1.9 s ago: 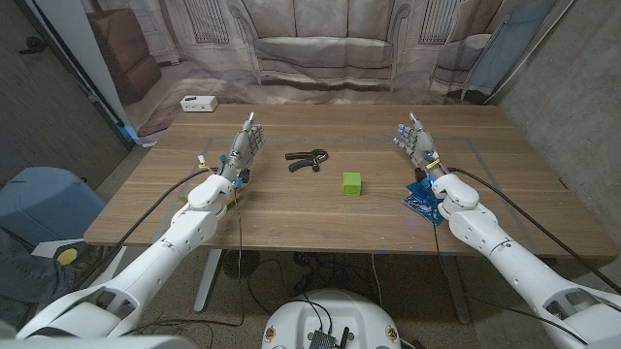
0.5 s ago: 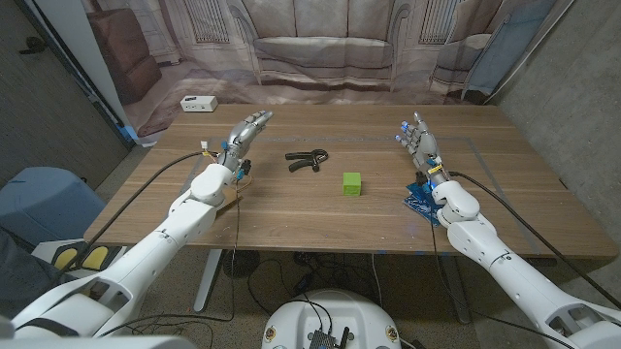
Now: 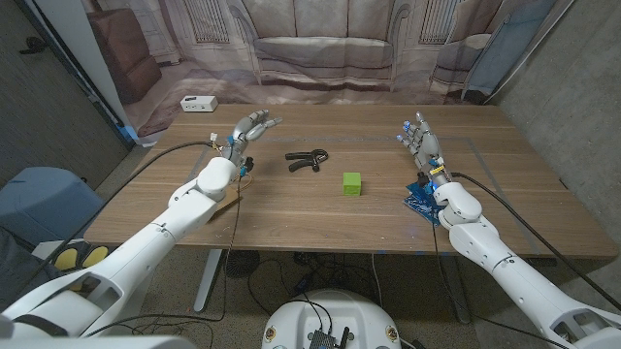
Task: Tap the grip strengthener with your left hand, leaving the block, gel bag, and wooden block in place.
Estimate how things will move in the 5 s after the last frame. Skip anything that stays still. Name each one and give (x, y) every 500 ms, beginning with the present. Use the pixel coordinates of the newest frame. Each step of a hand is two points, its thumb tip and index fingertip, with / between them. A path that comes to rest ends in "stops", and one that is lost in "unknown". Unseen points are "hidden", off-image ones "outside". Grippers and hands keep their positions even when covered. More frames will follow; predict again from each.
left hand: (281, 119)/(267, 111) (287, 126)/(273, 111) (291, 131)/(278, 113) (292, 137)/(280, 118) (292, 139)/(283, 120) (289, 143)/(285, 123) (291, 149)/(289, 127) (294, 156)/(293, 133) (296, 161)/(297, 138) (298, 165)/(299, 142) (299, 169)/(299, 145)

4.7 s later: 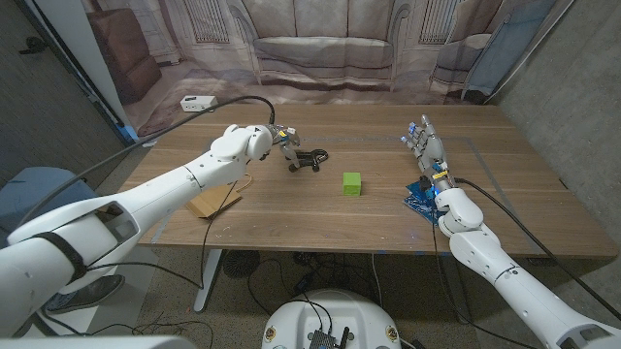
robot's left hand: (299, 154) (301, 157) (301, 158) (301, 158) (302, 160) (301, 165) (301, 168) (301, 171) (299, 169) (299, 161) (299, 157)

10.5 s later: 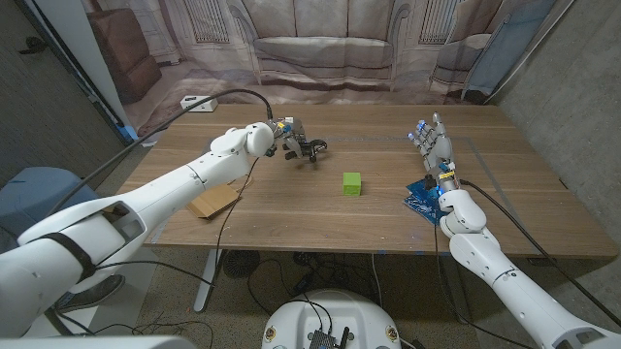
black grip strengthener: (307, 148) (306, 148) (306, 147) (305, 149) (304, 152) (303, 156) (301, 160) stops
left hand: (301, 157)/(305, 142) (302, 157)/(304, 141) (303, 156)/(303, 141) (303, 158)/(302, 142) (303, 160)/(301, 145) (303, 163)/(300, 148) (301, 168)/(298, 152) (300, 169)/(299, 152) (300, 167)/(299, 148) (299, 156)/(296, 137) (302, 134)/(294, 121)

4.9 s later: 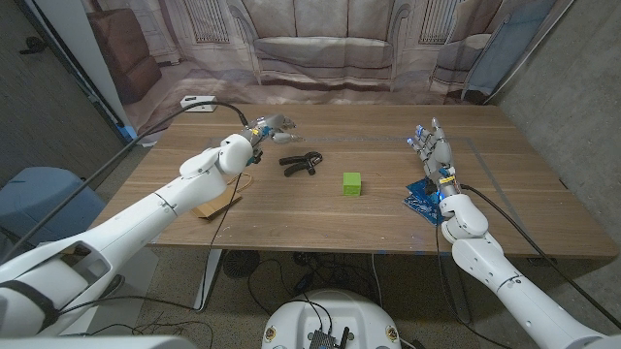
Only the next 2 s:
left hand: (301, 139)/(295, 124) (302, 122)/(292, 112) (298, 107)/(289, 106) (291, 98)/(284, 104) (279, 96)/(280, 104)

